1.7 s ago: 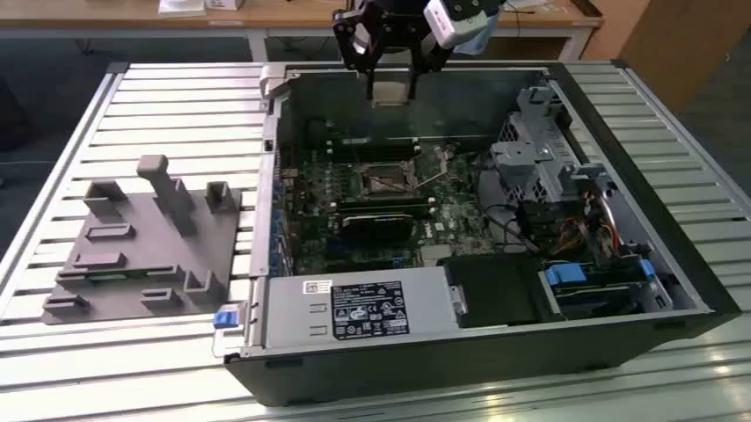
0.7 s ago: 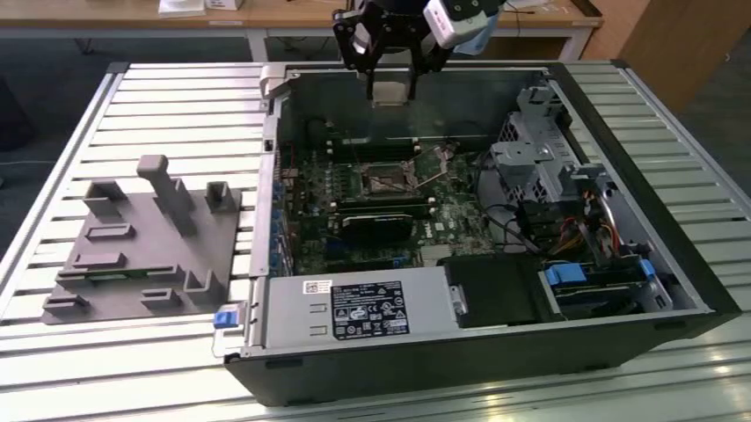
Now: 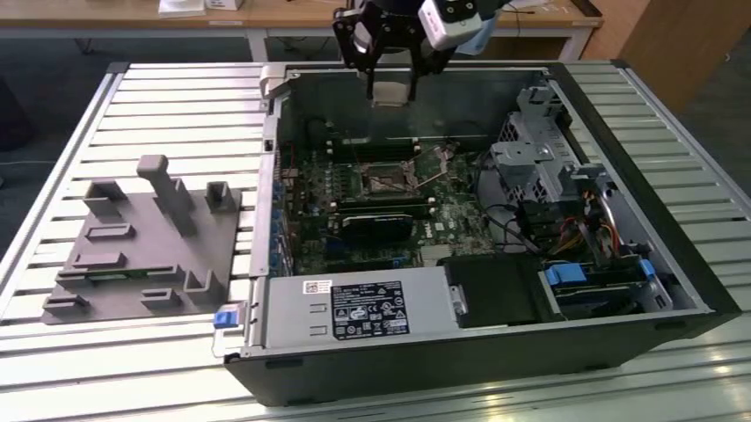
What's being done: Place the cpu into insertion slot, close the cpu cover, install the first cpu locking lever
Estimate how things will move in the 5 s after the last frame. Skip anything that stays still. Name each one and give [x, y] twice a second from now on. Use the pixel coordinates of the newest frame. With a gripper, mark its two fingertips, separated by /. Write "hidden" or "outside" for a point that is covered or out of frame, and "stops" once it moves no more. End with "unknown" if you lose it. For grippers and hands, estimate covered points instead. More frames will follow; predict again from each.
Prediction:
gripper: [407, 106]/[372, 104] [408, 108]/[373, 104] [408, 109]/[374, 103] [409, 110]/[375, 103] [410, 112]/[377, 103] [410, 114]/[378, 103] [411, 116]/[380, 103] [411, 118]/[382, 104] stops

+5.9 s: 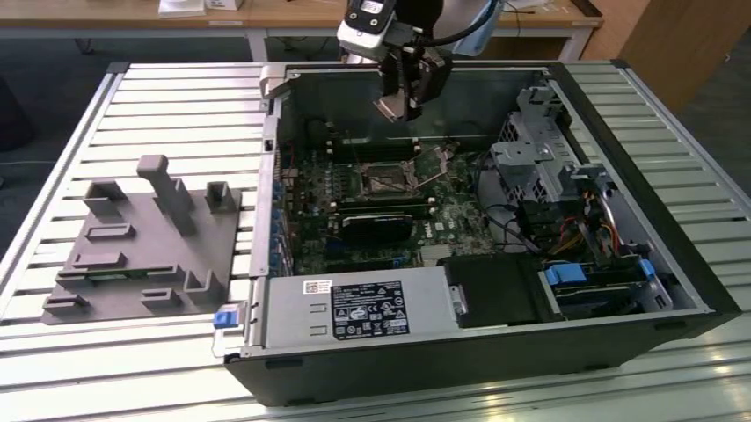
square silver CPU chip: [395, 105] [395, 107] [395, 109] [395, 111] [395, 113] [395, 116] [395, 118] [394, 121] stops
gripper: [410, 127]/[391, 107] [409, 129]/[393, 108] [408, 132]/[394, 110] [407, 135]/[396, 113] [406, 137]/[397, 114] [405, 140]/[397, 117] [404, 143]/[397, 121] [403, 144]/[396, 122] stops

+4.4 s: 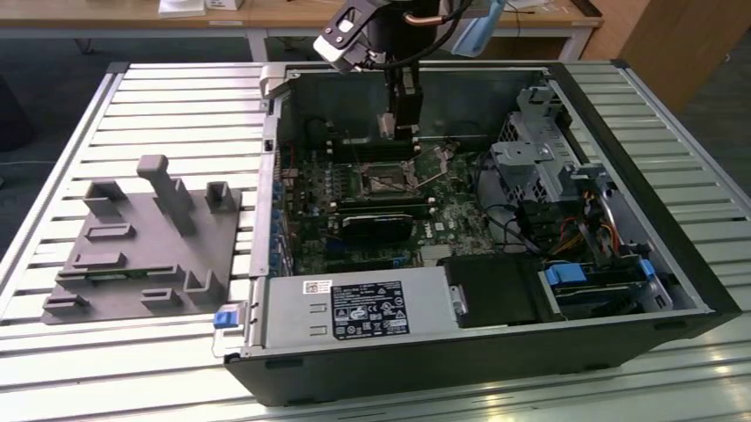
square silver CPU chip: [394, 124] [394, 126] [394, 128] [393, 130] [393, 132] [392, 134] [392, 136] [392, 140] [392, 143] [391, 147] [391, 150]
gripper: [401, 147]/[397, 125] [401, 148]/[397, 126] [400, 150]/[397, 127] [400, 152]/[396, 130] [400, 154]/[395, 132] [399, 155]/[394, 133] [398, 157]/[393, 135] [398, 160]/[392, 139] [397, 164]/[392, 143] [396, 168]/[391, 146] [396, 170]/[391, 149]

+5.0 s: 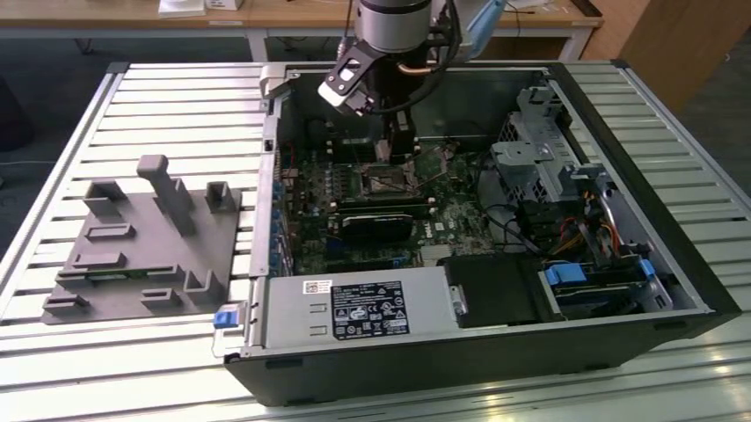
square silver CPU chip: [391, 150] [390, 153] [390, 156] [389, 158] [389, 161] [388, 164] [388, 166] [387, 168] stops
gripper: [396, 170]/[391, 149] [395, 173]/[390, 152] [395, 176]/[390, 155] [394, 178]/[389, 157] [393, 181]/[388, 160] [392, 184]/[387, 163] [391, 187]/[386, 166] [391, 189]/[386, 168] stops

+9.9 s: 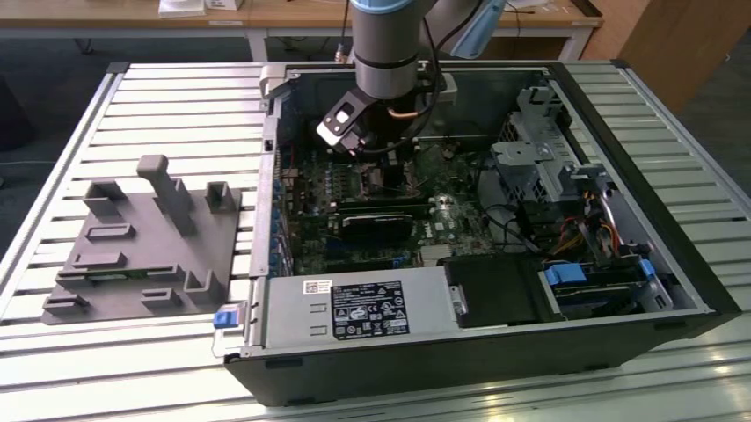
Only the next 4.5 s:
gripper: [388, 197]/[384, 173] [388, 197]/[384, 173] [389, 196]/[384, 171] [389, 193]/[385, 168] [389, 189]/[385, 170] [388, 185]/[386, 175] [387, 181]/[387, 180] stops

